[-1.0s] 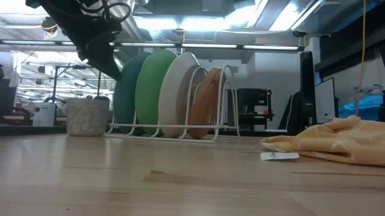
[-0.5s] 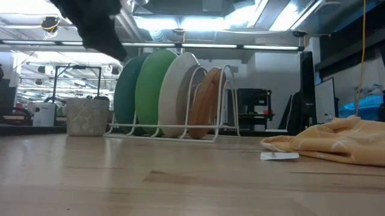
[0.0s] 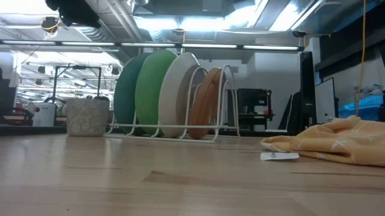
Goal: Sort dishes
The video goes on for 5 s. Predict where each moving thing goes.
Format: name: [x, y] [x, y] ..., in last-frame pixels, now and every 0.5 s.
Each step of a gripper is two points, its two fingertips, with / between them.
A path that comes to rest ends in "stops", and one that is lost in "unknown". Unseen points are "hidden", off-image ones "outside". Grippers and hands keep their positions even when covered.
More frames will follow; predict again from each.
robot's left gripper: [103, 29]/[102, 23] [96, 30]/[93, 24] [96, 66]/[93, 61] [95, 84]/[93, 80] stops

